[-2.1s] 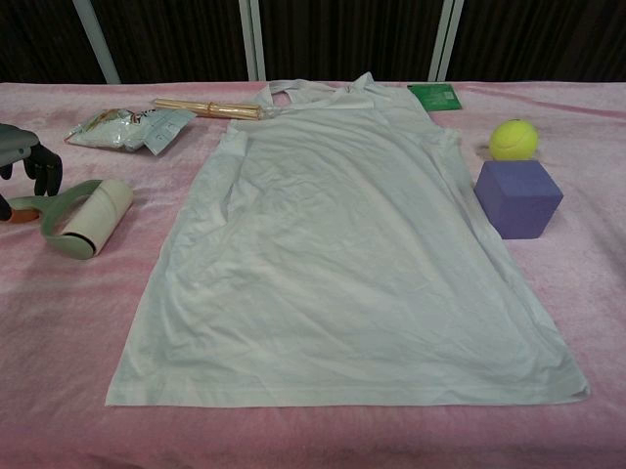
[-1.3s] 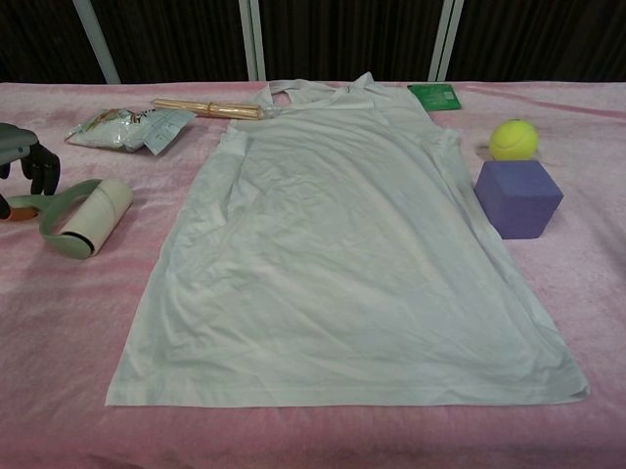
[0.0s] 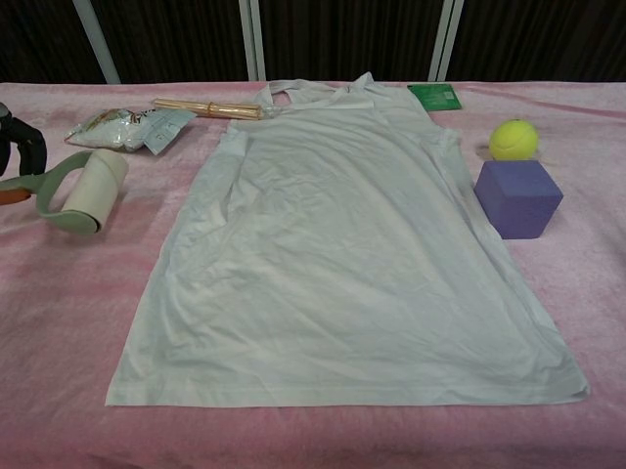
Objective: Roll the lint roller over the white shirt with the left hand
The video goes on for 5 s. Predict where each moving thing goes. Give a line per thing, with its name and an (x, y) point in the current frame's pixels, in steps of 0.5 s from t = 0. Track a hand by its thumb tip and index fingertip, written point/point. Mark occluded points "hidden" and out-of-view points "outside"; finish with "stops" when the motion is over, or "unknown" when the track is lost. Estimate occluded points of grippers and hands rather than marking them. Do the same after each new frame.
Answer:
green lint roller: (62, 191) (130, 139) (217, 159) (215, 198) (241, 207) (279, 206) (316, 210) (353, 214) (357, 218) (291, 217) (230, 210)
left robot hand: (26, 194)/(37, 177) (96, 139)/(106, 120) (188, 153)/(199, 137) (192, 190)/(202, 175) (221, 200)/(230, 185) (260, 199)/(269, 183) (298, 204)/(304, 189) (335, 207)/(339, 191) (335, 213)/(342, 196) (264, 213)/(273, 195) (203, 206)/(214, 189)

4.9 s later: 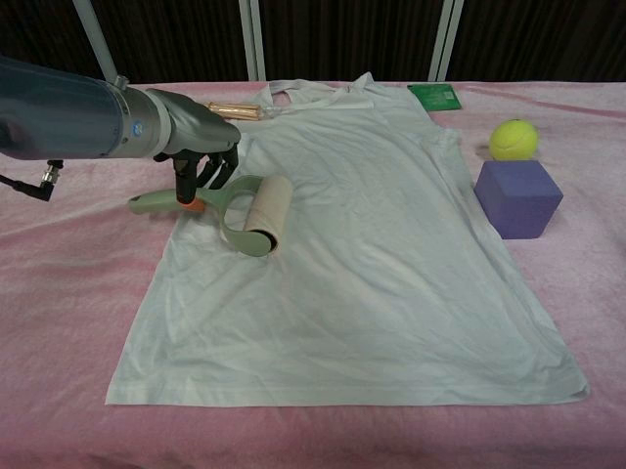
green lint roller: (230, 211) (231, 207) (286, 215) (327, 218) (340, 219) (278, 213) (192, 203) (171, 182) (103, 161) (83, 201) (84, 216)
left robot hand: (202, 207)/(213, 190) (206, 201)/(218, 185) (264, 209)/(274, 192) (307, 213)/(315, 196) (319, 213)/(327, 196) (252, 208)/(262, 191) (164, 198)/(176, 181) (142, 178)/(154, 161) (67, 161)/(79, 142) (50, 205)/(65, 186) (37, 215)/(73, 183)

